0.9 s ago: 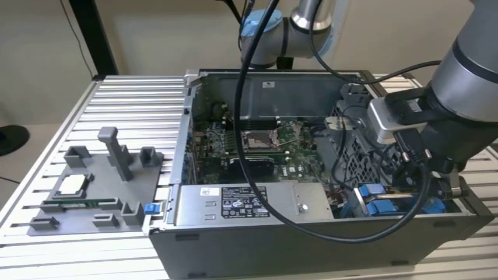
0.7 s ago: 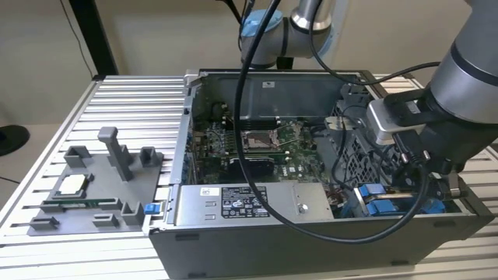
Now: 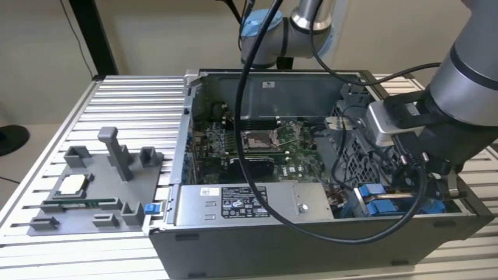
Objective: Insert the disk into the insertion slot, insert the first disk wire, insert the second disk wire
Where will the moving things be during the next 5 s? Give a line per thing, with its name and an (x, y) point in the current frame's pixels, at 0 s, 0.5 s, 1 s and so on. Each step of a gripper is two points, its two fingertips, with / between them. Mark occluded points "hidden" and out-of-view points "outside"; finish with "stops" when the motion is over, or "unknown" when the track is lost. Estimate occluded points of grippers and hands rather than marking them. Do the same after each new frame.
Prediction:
gripper: (400, 179)/(400, 179) (402, 178)/(402, 178) (402, 179)/(402, 179) (402, 179)/(402, 179) (403, 180)/(403, 180) (402, 181)/(402, 181) (397, 171)/(406, 192) (393, 153)/(416, 204) (399, 143)/(424, 195) (406, 132)/(433, 186) (409, 127)/(437, 181)

